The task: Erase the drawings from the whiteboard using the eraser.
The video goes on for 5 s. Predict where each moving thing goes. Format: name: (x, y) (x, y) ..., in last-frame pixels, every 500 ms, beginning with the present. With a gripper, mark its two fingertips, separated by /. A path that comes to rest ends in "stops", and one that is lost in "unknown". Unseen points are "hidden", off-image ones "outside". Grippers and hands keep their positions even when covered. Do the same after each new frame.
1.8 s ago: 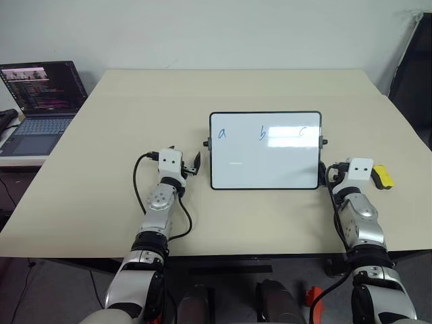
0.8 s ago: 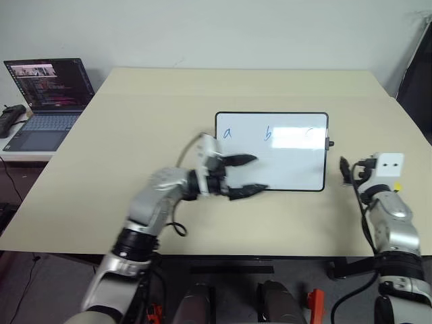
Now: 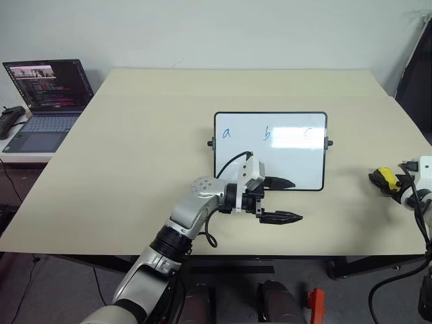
yellow and black eraser: (387, 180) (387, 180) (387, 180) (391, 176) (363, 143) (277, 100) (247, 112) (226, 124) (220, 137) (226, 130) (240, 124)
left gripper: (296, 186)/(303, 217) (290, 189)/(298, 221) (289, 190)/(297, 222) (285, 188)/(292, 219) (246, 170)/(256, 199) (185, 142)/(200, 165) (186, 148)/(203, 172) (187, 152)/(206, 175) (189, 151)/(207, 175) (192, 150)/(209, 174) (195, 147)/(211, 172)
right gripper: (369, 175)/(391, 175) (366, 177)/(390, 176) (372, 173)/(390, 176) (377, 169)/(394, 173) (347, 140)/(367, 138) (258, 102)/(281, 93) (232, 113)/(250, 106) (214, 126)/(228, 119) (208, 139)/(223, 132) (215, 131)/(230, 125) (226, 124)/(243, 119)

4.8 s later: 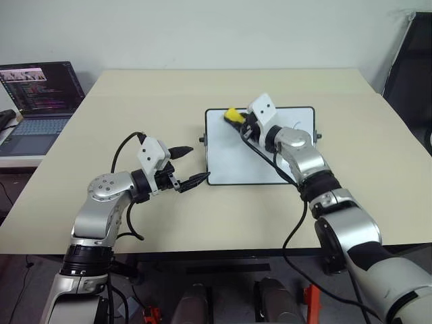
yellow and black eraser: (235, 117) (271, 116) (306, 106) (275, 105) (265, 113) (264, 131) (278, 147) (334, 147) (332, 144) (322, 129) (308, 121)
left gripper: (194, 148)/(211, 173) (197, 143)/(213, 168) (199, 137)/(215, 164) (200, 135)/(215, 162) (200, 136)/(215, 163) (196, 135)/(212, 163) (192, 134)/(209, 162) (186, 131)/(203, 158) (188, 129)/(204, 158) (191, 130)/(206, 159) (196, 131)/(210, 160)
right gripper: (224, 118)/(238, 113) (255, 116)/(274, 112) (289, 106)/(310, 101) (259, 105)/(278, 99) (253, 113)/(268, 108) (250, 132)/(266, 125) (262, 150)/(278, 140) (315, 152)/(334, 140) (313, 148)/(333, 137) (304, 132)/(324, 123) (294, 122)/(311, 116)

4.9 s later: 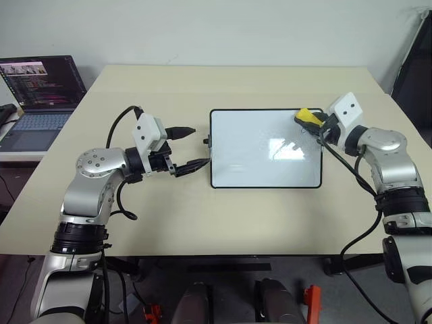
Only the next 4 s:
yellow and black eraser: (308, 119) (301, 137) (287, 162) (305, 124) (297, 136) (362, 127) (393, 162) (386, 172) (384, 176)
left gripper: (196, 130)/(211, 159) (196, 132)/(210, 161) (198, 132)/(212, 161) (198, 132)/(212, 160) (200, 132)/(214, 160) (216, 134)/(229, 164) (246, 146)/(255, 179) (251, 149)/(260, 181) (248, 149)/(257, 182)
right gripper: (295, 119)/(312, 113) (288, 138)/(304, 132) (273, 164)/(288, 157) (294, 124)/(310, 119) (284, 135)/(301, 131) (352, 129)/(368, 125) (382, 159)/(400, 160) (373, 169)/(392, 170) (367, 174)/(390, 173)

